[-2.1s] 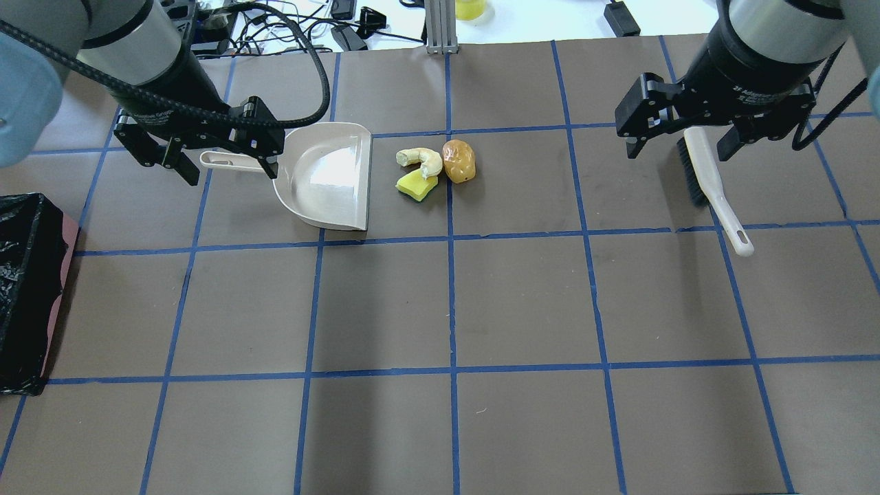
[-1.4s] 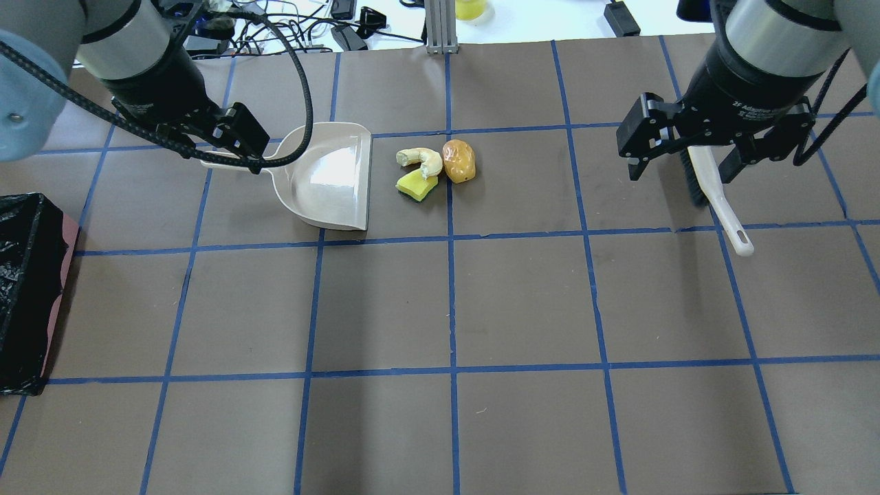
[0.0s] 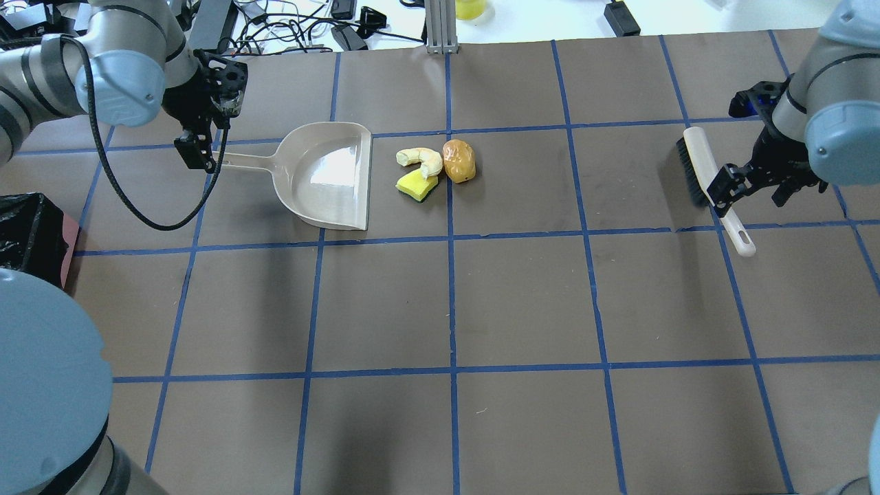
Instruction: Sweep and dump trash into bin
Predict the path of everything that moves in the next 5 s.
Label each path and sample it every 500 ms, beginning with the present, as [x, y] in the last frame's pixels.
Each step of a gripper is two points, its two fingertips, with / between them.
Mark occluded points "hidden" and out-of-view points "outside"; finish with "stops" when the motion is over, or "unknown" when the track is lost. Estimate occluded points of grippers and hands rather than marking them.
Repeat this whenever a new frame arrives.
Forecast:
white hand brush with black bristles: [712, 186] [712, 186] [712, 186] [712, 186] [711, 186] [713, 181] [696, 169] [644, 168] [589, 171] [540, 176] [492, 180]
robot's left gripper: [226, 138]/[217, 178] [224, 146]/[215, 185] [227, 152]/[219, 189] [233, 161]/[225, 196] [236, 169]/[231, 192] [242, 172]/[239, 185] [248, 169]/[246, 182] stops
robot's right gripper: [719, 213]/[773, 204] [709, 232]/[760, 225] [709, 242]/[759, 235] [723, 250]/[752, 246] [731, 250]/[748, 248] [734, 245]/[749, 243] [714, 234]/[732, 233] [644, 228]/[662, 227] [546, 244]/[563, 242] [495, 250]/[511, 249] [478, 246]/[493, 245]

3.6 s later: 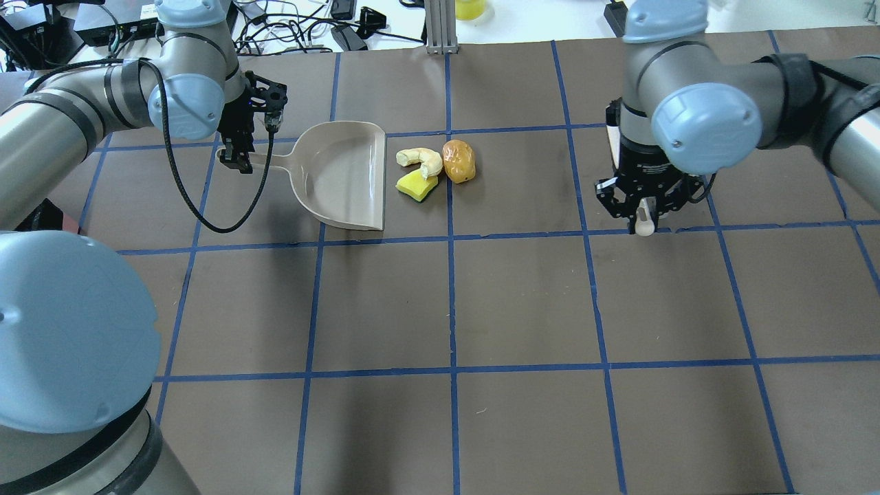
white hand brush with black bristles: [627, 168] [579, 172] [530, 177] [482, 181] [460, 182] [422, 187] [386, 190] [352, 193] [335, 191] [371, 172] [408, 153]
robot's right gripper: [626, 231]/[644, 229] [530, 246]/[547, 244] [490, 251]/[505, 249] [477, 246]/[491, 245] [459, 245]/[473, 245] [427, 250]/[441, 250] [385, 254]/[400, 254] [341, 253]/[356, 254] [310, 257]/[326, 261] [309, 252]/[324, 256] [351, 242]/[367, 245]

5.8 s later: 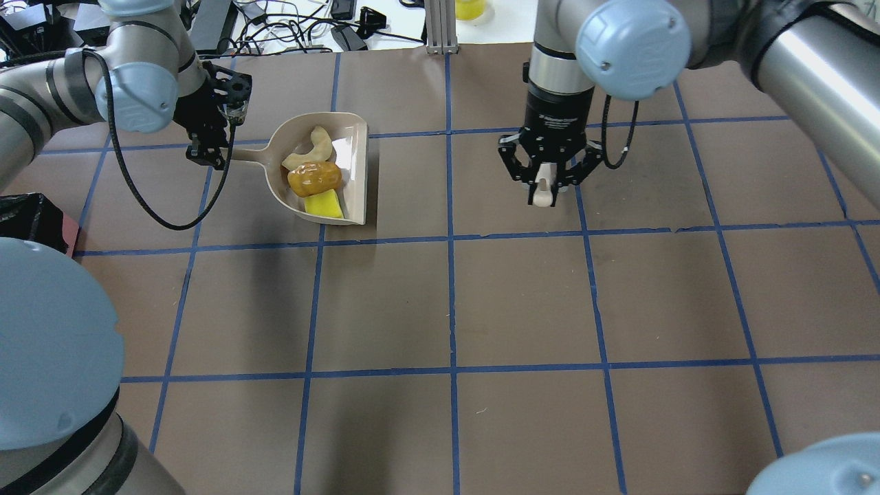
beige dustpan: [305, 166] [258, 164] [157, 184] [40, 208] [0, 232] hidden hidden hidden hidden [0, 265] [0, 275]
white hand brush with black bristles: [546, 132] [640, 147] [692, 158] [712, 171] [713, 172] [716, 174] [719, 175] [718, 177] [718, 179] [717, 180] [715, 191]
pale curved food piece: [312, 150] [266, 145] [171, 160] [55, 184] [0, 208] hidden hidden hidden hidden hidden hidden
yellow sponge piece: [323, 205] [269, 205] [154, 229] [41, 250] hidden hidden hidden hidden hidden hidden hidden
brown toy potato: [315, 177] [262, 176] [152, 196] [38, 213] hidden hidden hidden hidden hidden hidden hidden
robot's left gripper: [228, 162]/[225, 176] [179, 156]/[174, 170] [71, 169]/[62, 184] outside outside outside outside outside outside outside outside
robot's right gripper: [528, 200]/[546, 202] [649, 207]/[667, 207] [719, 222]/[736, 221] [734, 234]/[751, 232] [732, 234]/[748, 232] [734, 235]/[750, 234] [738, 238]/[755, 237] stops

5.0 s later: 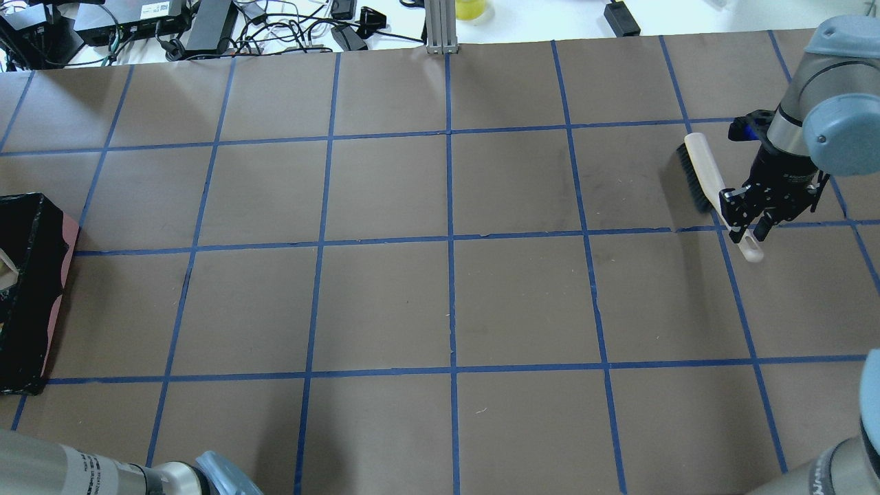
beige dustpan: [0, 275] hidden hidden hidden hidden hidden hidden hidden hidden [0, 220] [69, 165]
robot's right gripper: [733, 240]/[756, 238] [730, 239]/[761, 237] [741, 218]/[778, 215] [778, 153]/[844, 148] [792, 101]/[872, 100] [672, 97]/[753, 99] [633, 108]/[719, 109] [630, 127]/[714, 128] stops

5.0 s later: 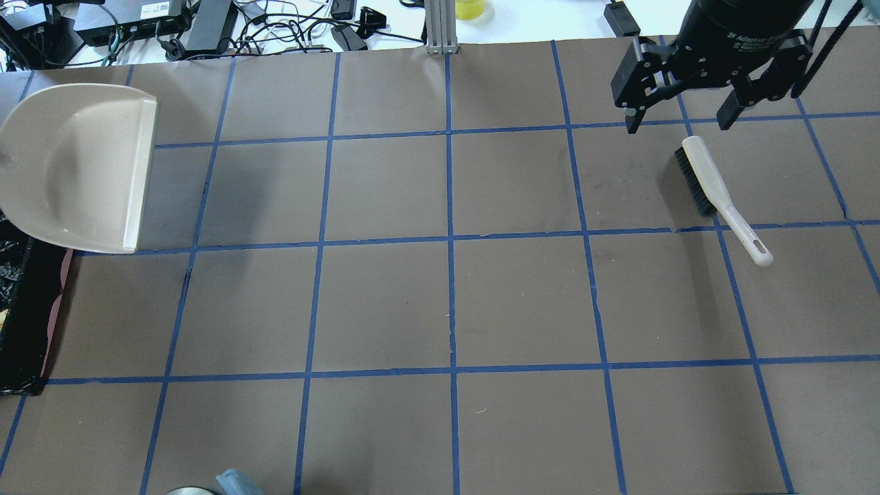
beige dustpan: [66, 165] [194, 144] [245, 150] [287, 159] [304, 167] [308, 171] [310, 174] stops
robot's left gripper: outside [100, 147]/[97, 165] [189, 155]/[185, 170] [219, 151]/[215, 165] [229, 159]/[224, 172] [232, 161]/[228, 175] [234, 167]/[230, 180] [236, 167]/[231, 183] [244, 145]/[240, 164] [256, 120]/[258, 140] [259, 118]/[275, 143]

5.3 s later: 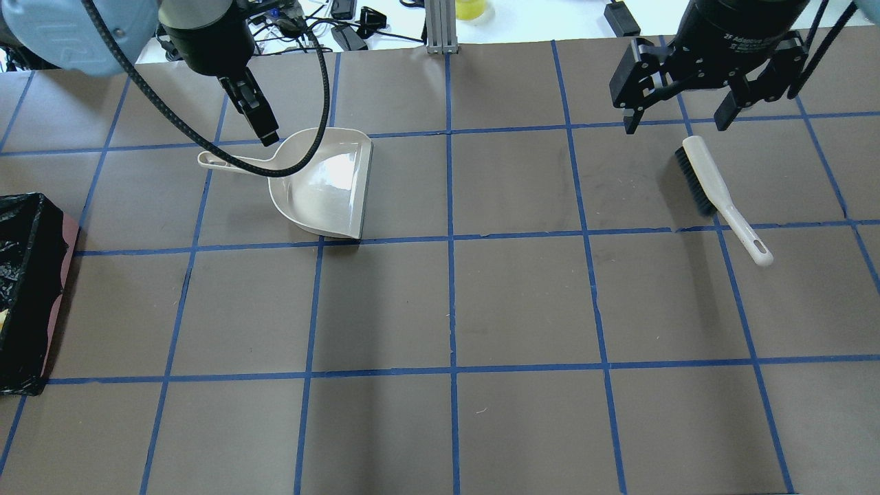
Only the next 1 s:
robot's left gripper: [254, 127]/[285, 153] [238, 134]/[299, 150] [210, 140]/[279, 148]

